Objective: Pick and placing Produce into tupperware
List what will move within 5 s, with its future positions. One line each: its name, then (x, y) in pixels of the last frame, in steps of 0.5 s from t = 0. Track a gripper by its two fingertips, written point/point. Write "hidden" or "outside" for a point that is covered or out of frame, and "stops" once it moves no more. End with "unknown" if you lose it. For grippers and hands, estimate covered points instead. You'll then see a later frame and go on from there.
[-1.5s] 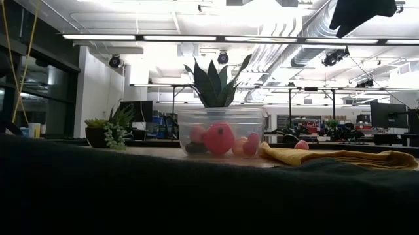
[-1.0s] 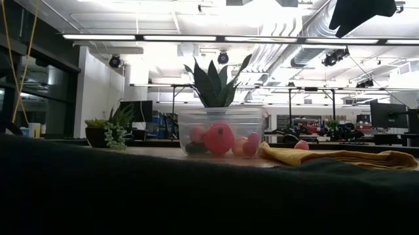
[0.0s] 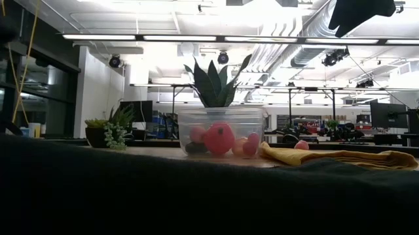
small dark red fruit: hidden hidden hidden hidden hidden (236, 20) (237, 23) (237, 26) (238, 27) (238, 26) (236, 32)
robot's left gripper: outside (62, 33)/(62, 33) outside outside outside (230, 21)/(230, 21) (229, 30)/(229, 30) stops
robot's right gripper: (331, 31)/(337, 37) (327, 28)/(333, 35) (319, 20)/(324, 29) (318, 18)/(322, 27) (324, 9)/(324, 18) outside/(324, 6) (315, 37)/(315, 49) (297, 38)/(297, 50) (295, 34)/(294, 47) stops

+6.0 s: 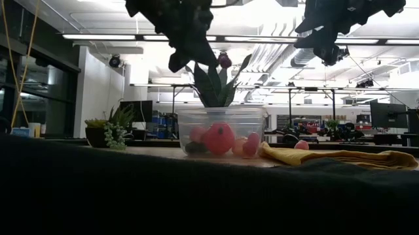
small dark red fruit: (225, 62) (219, 84) hidden hidden hidden hidden hidden hidden hidden hidden hidden
robot's left gripper: (215, 66)/(215, 66) (211, 83)/(211, 83) (209, 99)/(209, 99) (206, 102)/(207, 101) (216, 83)/(219, 79) (202, 38)/(202, 38) outside outside outside outside outside
robot's right gripper: (295, 34)/(295, 47) (295, 34)/(295, 47) (295, 34)/(295, 47) (295, 34)/(295, 47) (295, 34)/(295, 47) (299, 39)/(298, 51) (318, 59)/(318, 68) (304, 63)/(304, 64) (289, 76)/(290, 79) (287, 93)/(292, 97) (295, 95)/(302, 99)

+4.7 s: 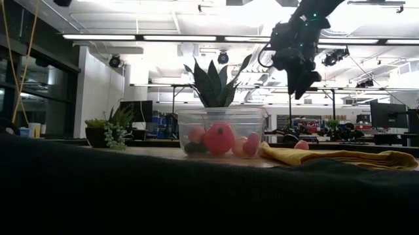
small pink peach: (302, 146) (302, 146) (302, 146) (302, 146) (302, 146) (302, 146) (302, 146) (302, 146) (304, 129) (290, 87) (274, 54)
robot's left gripper: outside outside (106, 12)/(106, 12) (109, 21)/(109, 21) (107, 25)/(107, 25) (107, 25)/(107, 25) stops
robot's right gripper: (289, 94)/(296, 98) (297, 99)/(304, 103) (297, 115)/(303, 117) (297, 129)/(304, 131) (292, 137)/(300, 139) (298, 147)/(306, 148) (299, 147)/(306, 148) (300, 147)/(304, 148) (300, 133)/(305, 134) (289, 92)/(294, 95) (266, 55)/(269, 61)

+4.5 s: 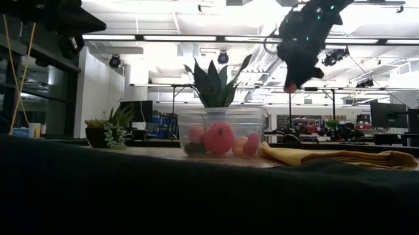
small pink peach: (290, 87) (274, 54) (265, 49) (261, 61) (257, 73) (253, 93) (244, 97) (245, 99) hidden hidden hidden
robot's left gripper: (106, 28)/(106, 28) (106, 28)/(106, 28) (106, 28)/(106, 28) (106, 28)/(106, 28) (106, 28)/(106, 28) (105, 31)/(105, 31) (103, 37)/(103, 37) stops
robot's right gripper: (289, 92)/(294, 95) (266, 55)/(269, 61) (261, 20)/(263, 29) (259, 8)/(259, 21) (255, 56)/(256, 64) (253, 93)/(254, 94) (244, 100)/(244, 100) (245, 100)/(244, 101) (245, 100)/(245, 101) (256, 65)/(260, 65) (290, 62)/(299, 64)

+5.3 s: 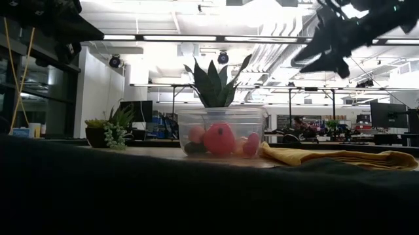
robot's left gripper: (104, 38)/(104, 38) (104, 38)/(104, 37) (100, 48)/(100, 48) (100, 51)/(100, 51) (100, 52)/(100, 52) (99, 56)/(99, 56) (98, 57)/(98, 57) (96, 60)/(96, 60) stops
robot's right gripper: (293, 58)/(298, 68) (295, 93)/(298, 100) (295, 108)/(297, 115) (290, 122)/(292, 127) (290, 123)/(291, 127) (291, 131)/(292, 134) (274, 140)/(274, 142) (270, 139)/(270, 141) (269, 138)/(269, 139) (265, 144)/(265, 145) (265, 150)/(264, 151)

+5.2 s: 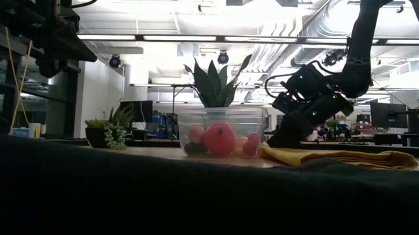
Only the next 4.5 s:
small orange-red fruit: hidden hidden hidden hidden (267, 110) (278, 77) (291, 46) (298, 10) (282, 8) (261, 31)
robot's right gripper: (264, 148)/(263, 149) (262, 147)/(261, 147) (262, 147)/(261, 147) (259, 141)/(259, 142) (262, 112)/(263, 114) (275, 76)/(275, 81) (290, 44)/(287, 53) outside/(295, 13) outside/(283, 12) (255, 34)/(260, 40)

